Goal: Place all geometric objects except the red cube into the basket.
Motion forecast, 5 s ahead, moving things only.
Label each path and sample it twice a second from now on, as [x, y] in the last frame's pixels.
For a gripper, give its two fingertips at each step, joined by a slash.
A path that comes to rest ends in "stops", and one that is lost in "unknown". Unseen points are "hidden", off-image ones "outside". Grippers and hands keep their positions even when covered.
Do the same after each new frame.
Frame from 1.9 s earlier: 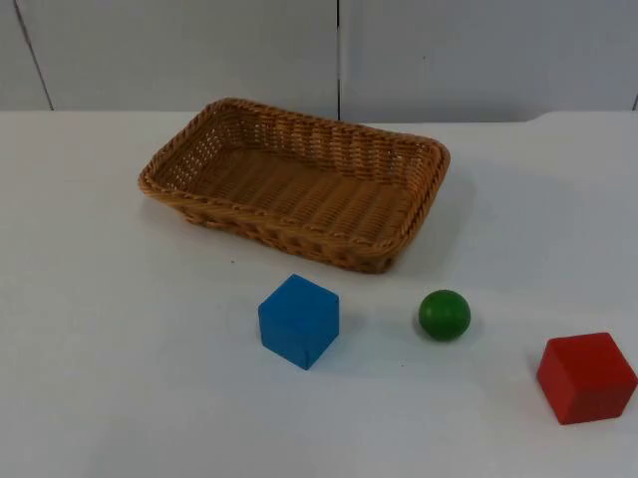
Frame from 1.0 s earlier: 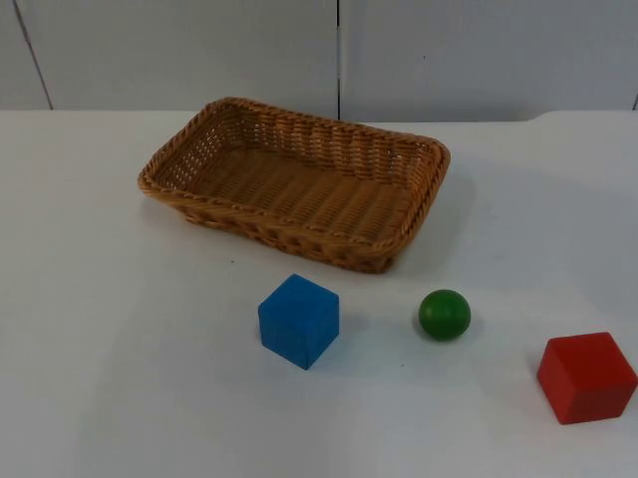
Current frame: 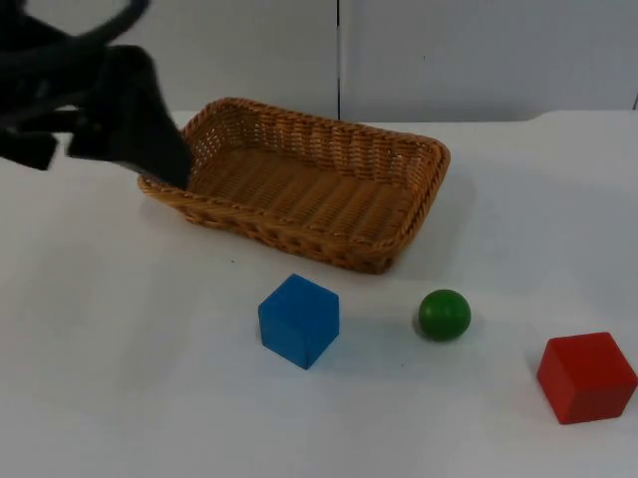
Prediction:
blue cube: [299, 321] [299, 321] [299, 321] [299, 321] [284, 319] [267, 143] [250, 98] [250, 150] [270, 158] stops
robot's left gripper: [54, 156]/[158, 168] [269, 211]/[359, 253] [269, 292]/[344, 340] [269, 304]/[333, 341] [274, 303]/[317, 325] [255, 142]/[301, 156] [239, 91]/[278, 99] [240, 141]/[275, 152] [215, 144]/[280, 165] [190, 34]/[270, 47] [134, 3]/[228, 15]

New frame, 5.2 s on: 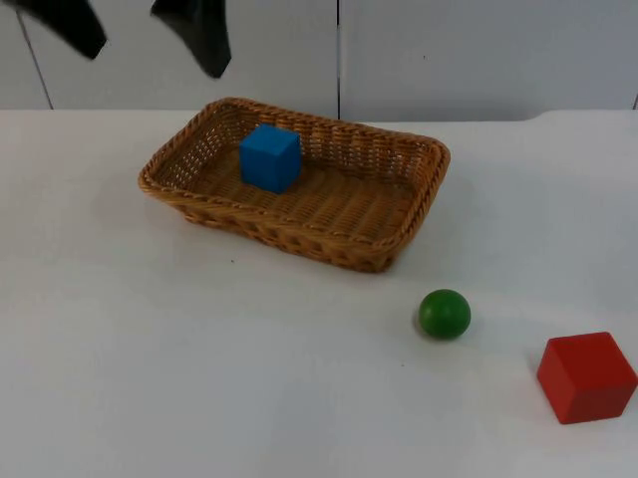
green ball: [445, 315] [445, 315] [445, 315] [445, 315] [445, 315] [445, 315] [449, 317] [458, 227] [426, 144] [385, 151] [357, 187]
robot's left gripper: [104, 45]/[201, 59] outside/[81, 188] outside outside outside outside outside outside outside outside outside
robot's right gripper: outside outside outside outside [562, 263]/[636, 211] [432, 312]/[492, 266] [415, 328]/[456, 292] [434, 255]/[464, 232] [419, 152]/[452, 131] [339, 153]/[369, 136] [330, 201]/[362, 182]

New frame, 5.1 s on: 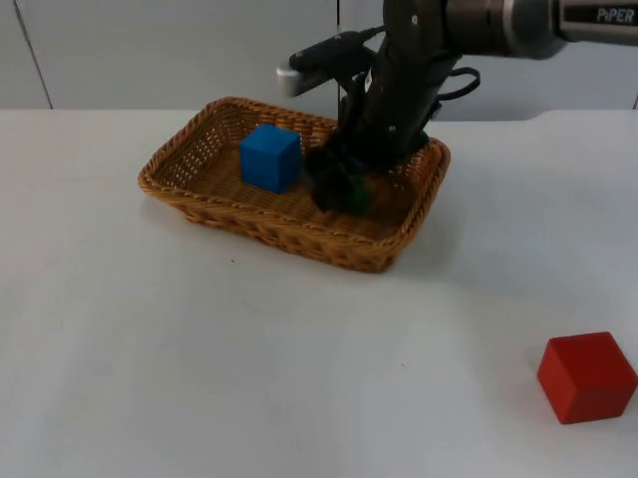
robot's right gripper: [325, 201]/[367, 176] [318, 1]/outside outside outside outside outside outside outside outside outside outside

